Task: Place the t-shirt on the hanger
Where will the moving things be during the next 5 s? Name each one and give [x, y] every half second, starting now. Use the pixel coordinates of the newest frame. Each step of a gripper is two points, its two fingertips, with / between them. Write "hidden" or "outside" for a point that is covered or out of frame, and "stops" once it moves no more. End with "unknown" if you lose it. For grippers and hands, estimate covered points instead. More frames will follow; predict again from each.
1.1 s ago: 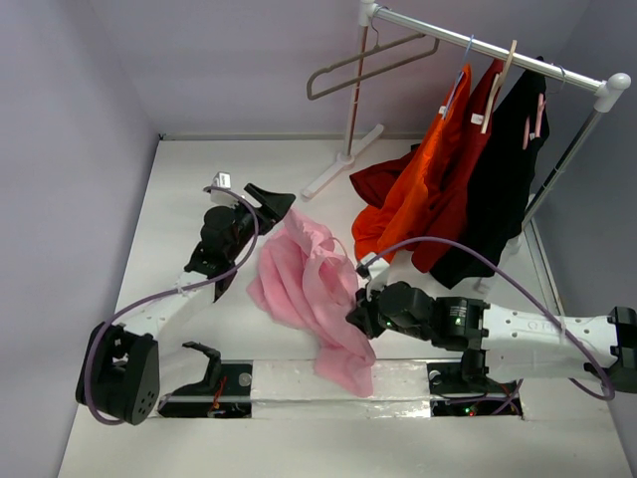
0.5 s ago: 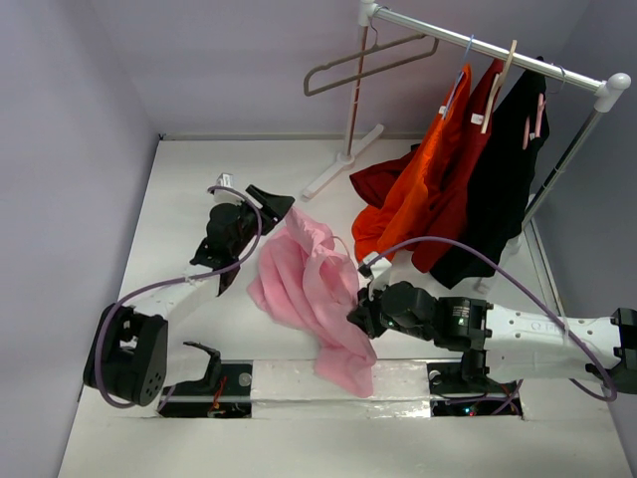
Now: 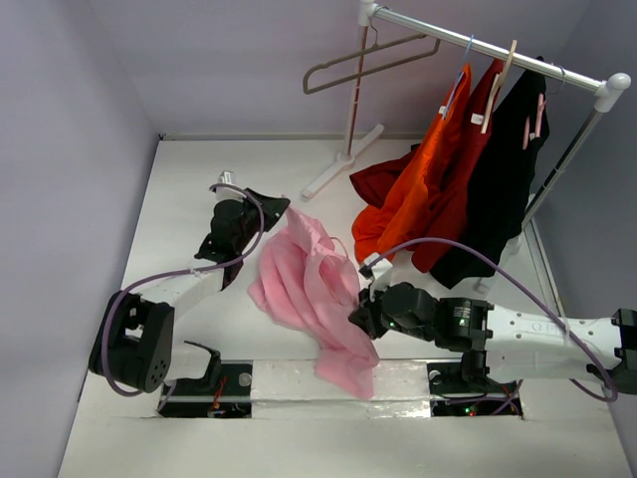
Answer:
pink t-shirt: [316, 293] [322, 292] [324, 270] [326, 249] [346, 212] [374, 177] [383, 159] [379, 168] [376, 171] stops
pink hanger: [330, 276] [341, 273] [346, 234] [352, 196] [385, 145] [421, 96] [435, 65] [417, 74] [413, 84] stops
robot's left gripper: [286, 199]/[287, 199] [259, 188]/[260, 188] [250, 175]/[256, 170] [214, 170]/[246, 169] [212, 204]/[250, 211] [210, 212]/[249, 221] [208, 213]/[247, 220] [209, 214]/[248, 221] [209, 214]/[249, 221] [204, 214]/[244, 218] [207, 210]/[247, 211]
robot's right gripper: [349, 316]/[349, 316] [358, 315]/[358, 315] [367, 284]/[367, 284] [356, 246]/[356, 246] [385, 177]/[385, 177] [402, 134]/[402, 134] [419, 109]/[419, 109] [412, 112]/[412, 112] [407, 120]/[407, 120] [403, 116]/[440, 123] [475, 192]/[505, 182]

